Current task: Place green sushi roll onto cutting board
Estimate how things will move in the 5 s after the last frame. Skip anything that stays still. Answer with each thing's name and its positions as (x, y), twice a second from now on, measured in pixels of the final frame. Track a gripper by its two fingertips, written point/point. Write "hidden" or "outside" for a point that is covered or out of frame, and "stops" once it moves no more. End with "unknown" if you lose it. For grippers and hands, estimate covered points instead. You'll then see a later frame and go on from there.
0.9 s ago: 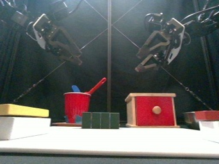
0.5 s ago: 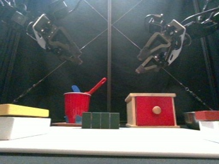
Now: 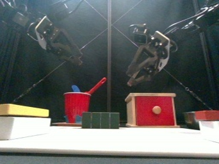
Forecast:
green sushi roll: (101, 120) (101, 120) (100, 120) (100, 120) (99, 120) (111, 116) (127, 111) (140, 108) (140, 108) (133, 119) (132, 121)
left gripper: (82, 55)/(81, 64) (69, 59)/(67, 66) (66, 61)/(65, 68) (63, 64)/(62, 71) (62, 66)/(60, 73) (61, 67)/(59, 74) (61, 68)/(59, 75) (62, 69)/(59, 76) (63, 68)/(59, 75) (63, 69)/(58, 75) (61, 66)/(57, 73)
right gripper: (127, 74)/(128, 85) (107, 94)/(111, 98) (106, 105)/(110, 107) (104, 117)/(108, 116) (103, 120)/(107, 118) (114, 113)/(121, 112) (126, 105)/(138, 106) (134, 102)/(151, 104) (129, 104)/(151, 108) (119, 118)/(146, 123) (112, 103)/(141, 112)

